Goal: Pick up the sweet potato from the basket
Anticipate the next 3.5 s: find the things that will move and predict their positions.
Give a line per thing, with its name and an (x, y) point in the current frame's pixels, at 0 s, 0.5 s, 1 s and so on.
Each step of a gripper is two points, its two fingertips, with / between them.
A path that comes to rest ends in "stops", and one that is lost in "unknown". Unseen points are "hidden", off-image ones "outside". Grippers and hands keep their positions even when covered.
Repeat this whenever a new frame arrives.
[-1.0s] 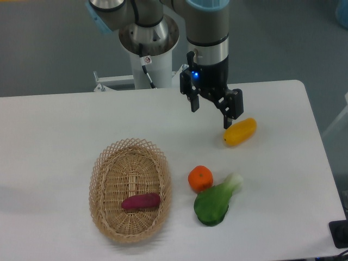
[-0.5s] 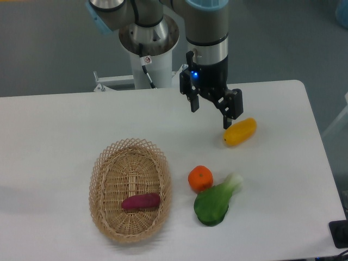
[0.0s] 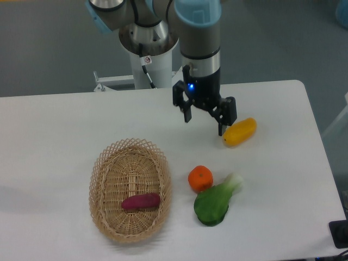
purple sweet potato: (141, 202) (141, 202) (141, 202) (141, 202) (141, 201) (141, 200) (164, 188) (224, 157)
gripper: (220, 132)/(189, 120) (202, 159)/(171, 149) (166, 187)/(143, 169) (154, 202)/(133, 183) (149, 208)/(130, 190) (144, 203)/(138, 197) (161, 193)/(155, 187) (232, 157)/(224, 152)

